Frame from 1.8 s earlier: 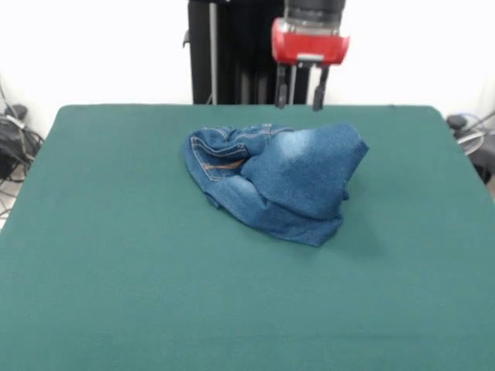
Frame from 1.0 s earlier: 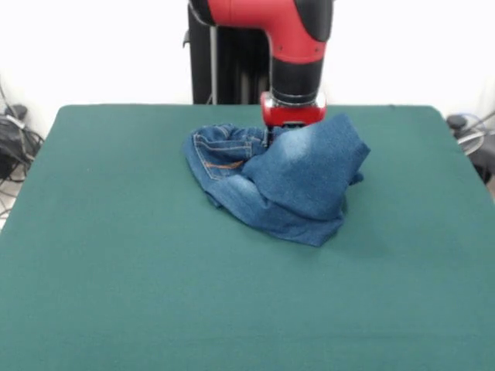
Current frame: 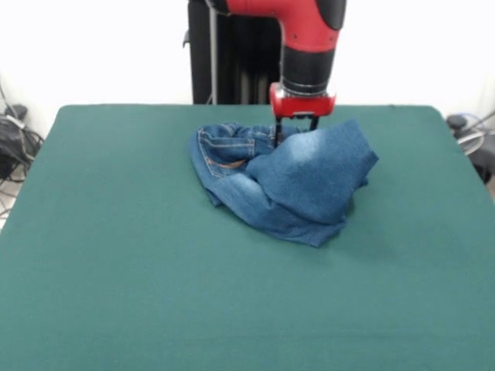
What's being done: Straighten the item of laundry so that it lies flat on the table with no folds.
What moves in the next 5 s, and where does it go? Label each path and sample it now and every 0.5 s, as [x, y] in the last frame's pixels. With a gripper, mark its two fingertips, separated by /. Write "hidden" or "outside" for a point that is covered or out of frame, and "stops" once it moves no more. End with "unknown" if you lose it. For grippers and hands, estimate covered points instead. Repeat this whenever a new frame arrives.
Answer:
red robot gripper: [276, 151]/[311, 151] [281, 144]/[315, 145] [282, 142]/[316, 143] [282, 149]/[316, 150] [280, 153]/[316, 154] [279, 158]/[314, 158] [279, 158]/[314, 158] [277, 161]/[312, 160] stops

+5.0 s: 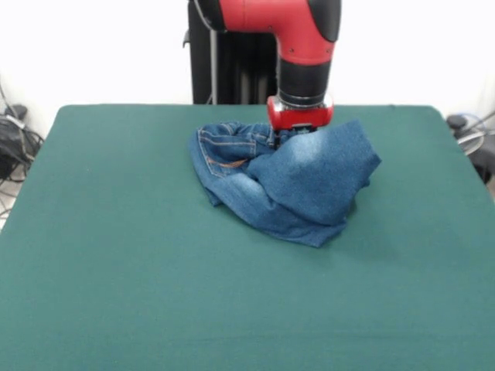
red robot gripper: [277, 162]/[312, 161] [277, 162]/[312, 161] [277, 162]/[312, 161] [282, 162]/[302, 161] stops

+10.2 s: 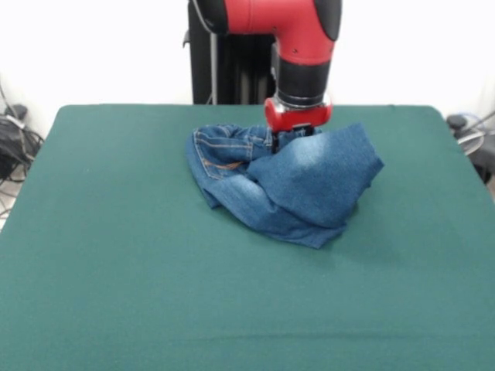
blue denim jeans: [286, 181] [286, 181] [286, 181] [287, 181] [287, 181] [286, 179] [290, 169] [302, 157] [339, 116] [377, 85] [398, 84]
red robot gripper: [275, 164]/[309, 159] [275, 166]/[309, 162] [275, 166]/[309, 162] [281, 166]/[301, 162] [281, 166]/[301, 162] [282, 148]/[302, 144] [287, 98]/[308, 95] [290, 63]/[312, 59] outside outside outside

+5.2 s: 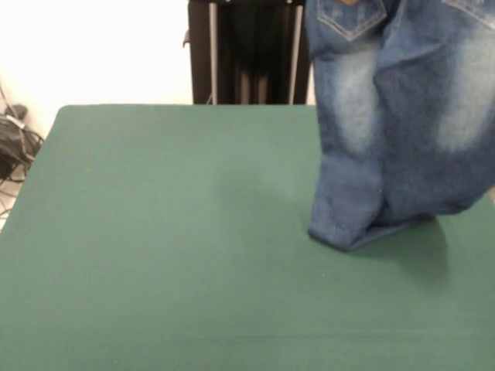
blue denim jeans: [404, 89] [399, 139] [369, 179] [335, 211] [314, 238] [297, 275] [291, 286] [284, 295] [276, 304] stops
red robot gripper: outside [360, 54]/[389, 40] [304, 94]/[331, 83] [239, 141]/[264, 133] [181, 187]/[206, 175] [109, 237]/[135, 222] [86, 260]/[114, 245] [79, 255]/[125, 240] [73, 233]/[133, 218] [92, 224]/[152, 210] [155, 240]/[208, 228]

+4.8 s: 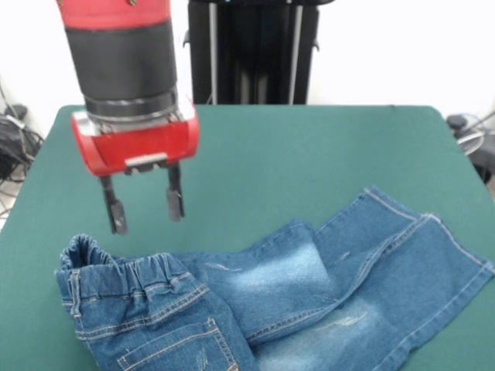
blue denim jeans: [276, 305] [276, 305] [276, 305] [276, 306] [276, 306] [276, 306] [275, 305] [274, 304] [267, 299] [254, 288] [249, 267]
red robot gripper: [120, 233]/[177, 220] [207, 250]/[254, 239] [269, 243]/[309, 232] [273, 249]/[311, 237] [266, 262]/[303, 251] [268, 262]/[296, 252] [270, 261]/[285, 254] [266, 258]/[281, 251] [244, 239]/[258, 233] [202, 207]/[215, 202] [181, 181]/[193, 176]

